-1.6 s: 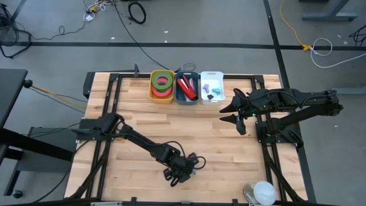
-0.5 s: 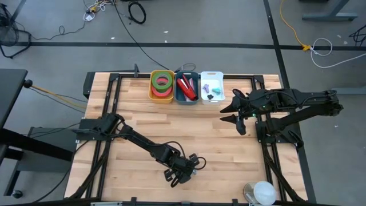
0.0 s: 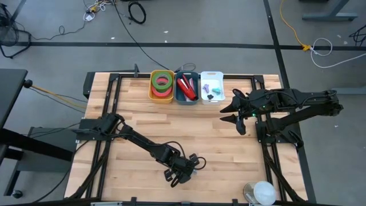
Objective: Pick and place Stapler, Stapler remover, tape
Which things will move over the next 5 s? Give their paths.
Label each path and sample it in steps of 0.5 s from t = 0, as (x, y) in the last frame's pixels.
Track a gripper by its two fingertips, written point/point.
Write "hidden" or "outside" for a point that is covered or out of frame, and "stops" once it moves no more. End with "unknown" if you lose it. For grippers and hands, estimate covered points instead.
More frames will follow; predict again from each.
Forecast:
grey staple remover: (193, 172) (197, 163) (201, 153) (206, 138) (208, 118) (208, 110) stops
robot's left gripper: (189, 173)/(188, 173) (191, 174)/(191, 174) (196, 165)/(196, 165) (204, 141)/(204, 142) (206, 121)/(206, 121) (205, 115)/(205, 115) (205, 115)/(205, 115) (205, 115)/(205, 115) (205, 115)/(205, 115) (205, 115)/(205, 117) (203, 108)/(203, 117)
robot's right gripper: (220, 119)/(220, 112) (220, 119)/(220, 112) (219, 119)/(219, 112) (217, 116)/(217, 108) (216, 111)/(216, 103) (215, 111)/(215, 103) (211, 114)/(210, 106) (210, 112)/(210, 105) (211, 109)/(211, 108) stops

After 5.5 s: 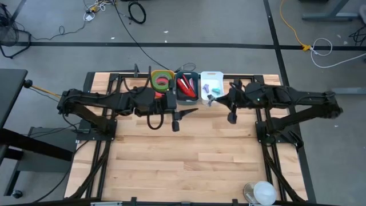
grey staple remover: (210, 100) (211, 83) stops
robot's left gripper: (196, 98)/(197, 108) (196, 98)/(197, 108) (196, 98)/(197, 108) (196, 98)/(197, 108) (196, 98)/(197, 108) (196, 98)/(197, 108) (192, 95)/(193, 101) (180, 87)/(180, 88) (173, 87)/(174, 87) stops
robot's right gripper: (215, 100)/(215, 100) (215, 83)/(215, 83) (212, 81)/(213, 81) (217, 79)/(217, 79) (219, 80)/(219, 80) (216, 83)/(220, 80) (213, 80)/(215, 77) (221, 78)/(221, 77) (229, 86)/(229, 85) stops

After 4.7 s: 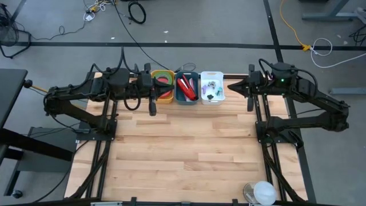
robot's right gripper: (228, 87)/(228, 87) (227, 84)/(227, 84) (218, 91)/(218, 91) (211, 110)/(211, 110) (211, 118)/(211, 118) (216, 122)/(216, 122) (222, 124)/(222, 124) (226, 121)/(226, 121) (229, 121)/(229, 121) stops

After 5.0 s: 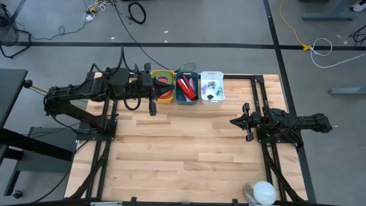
robot's left gripper: (174, 87)/(174, 87) (174, 87)/(174, 87) (174, 86)/(174, 87) (176, 89)/(176, 90) (166, 94)/(166, 95) (146, 94)/(146, 95) (138, 103)/(138, 104) (138, 112)/(138, 113) (143, 120)/(142, 120) stops

